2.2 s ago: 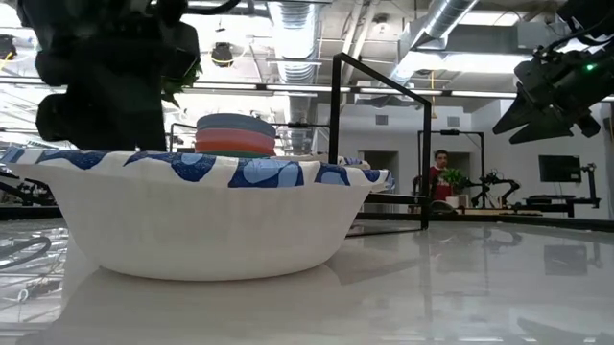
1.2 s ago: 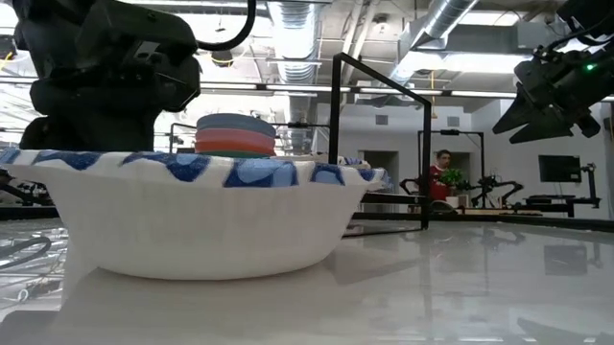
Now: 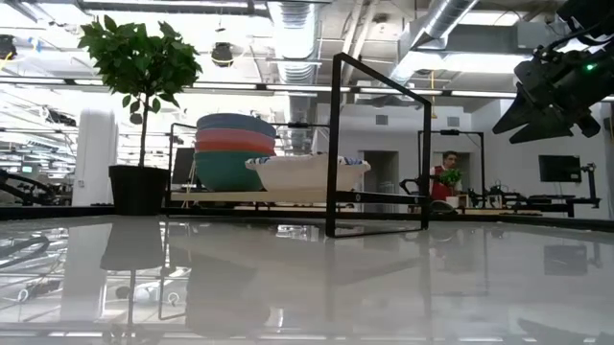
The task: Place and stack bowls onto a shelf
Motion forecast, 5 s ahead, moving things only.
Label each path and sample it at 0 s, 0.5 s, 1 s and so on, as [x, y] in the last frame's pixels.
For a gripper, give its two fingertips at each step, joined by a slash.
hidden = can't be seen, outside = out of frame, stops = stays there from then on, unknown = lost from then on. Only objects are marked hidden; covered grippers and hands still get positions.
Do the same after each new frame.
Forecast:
white paper bowl with blue patterned rim: hidden hidden hidden [312, 132] [319, 147] [317, 148] [314, 159] [312, 162] stops
robot's left gripper: outside [275, 34]/[275, 34] [278, 93]/[278, 93] [264, 117]/[264, 117] [273, 129]/[273, 129] [270, 129]/[270, 129] [260, 132]/[277, 125] [242, 131]/[263, 120] [155, 78]/[153, 53] outside outside

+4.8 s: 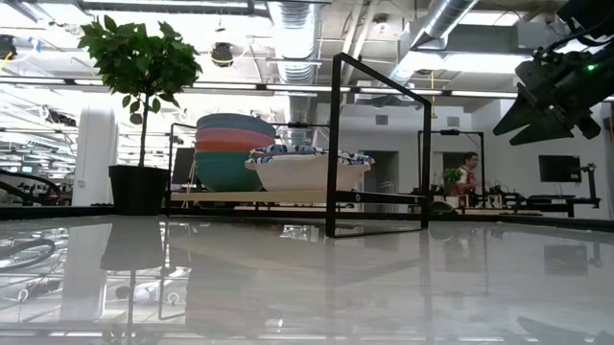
white paper bowl with blue patterned rim: hidden hidden hidden hidden hidden hidden hidden [2, 88] [72, 43] [228, 36] [286, 51]
robot's left gripper: outside outside outside outside outside outside outside outside outside outside [252, 24]/[252, 24]

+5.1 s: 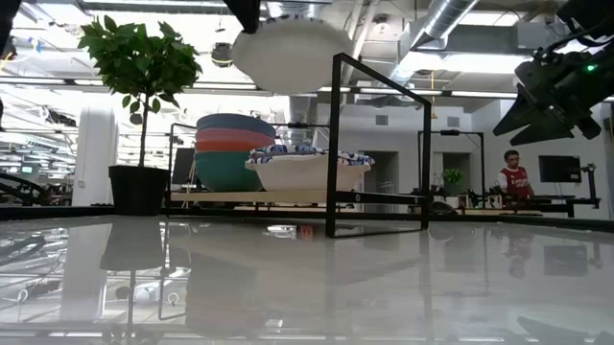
white paper bowl with blue patterned rim: [293, 56] [310, 82] [311, 100] [312, 117] [313, 134] [312, 135] [313, 156] [314, 161] stops
robot's left gripper: [255, 32]/[255, 32] [279, 61]/[279, 61] [277, 97]/[277, 97] [272, 123]/[272, 123] [274, 123]/[274, 123] [273, 125]/[270, 126] [278, 109]/[265, 118] [269, 103]/[267, 104] [92, 51]/[84, 47] outside outside

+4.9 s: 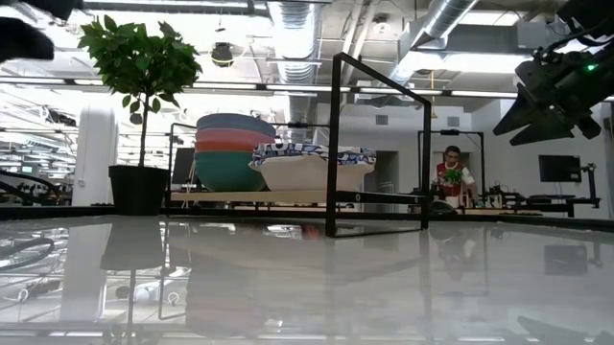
white paper bowl with blue patterned rim: hidden hidden hidden [29, 190] [163, 27] [270, 46] [307, 95] [319, 137] [319, 136] [316, 146] [316, 148]
robot's left gripper: outside outside outside outside [131, 47]/[131, 47] [226, 39]/[226, 39] [261, 92]/[261, 92] [273, 129]/[273, 129] [274, 130]/[274, 130] [266, 132]/[280, 128] [270, 84]/[283, 77]

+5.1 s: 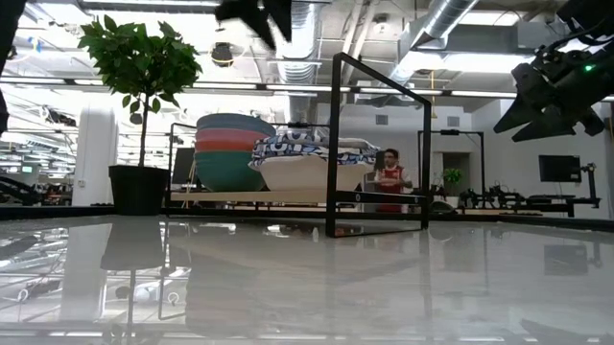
robot's left gripper: [277, 57]/[289, 50] outside [170, 61]/[182, 56] [138, 11]/outside [128, 73]/[131, 57] [101, 143]/[109, 122] outside outside outside outside outside
robot's right gripper: [493, 130]/[511, 139] [494, 131]/[511, 141] [494, 132]/[512, 142] [494, 132]/[512, 142] [494, 133]/[511, 143] [495, 130]/[514, 139] [468, 79]/[478, 99] [479, 73]/[488, 93] [468, 110]/[474, 127] [466, 152]/[473, 160] [457, 151]/[466, 156]

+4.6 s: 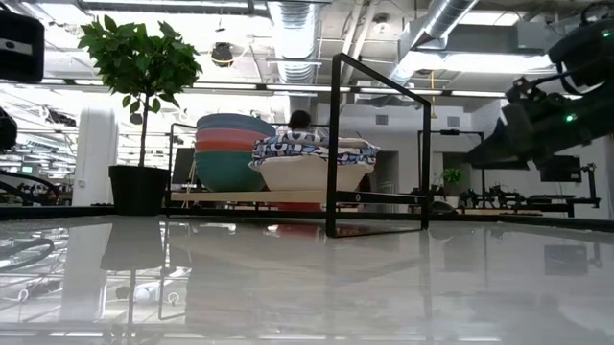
robot's right gripper: [466, 159]/[474, 166] [456, 147]/[464, 152] [455, 146]/[465, 159] [457, 152]/[467, 166] stops

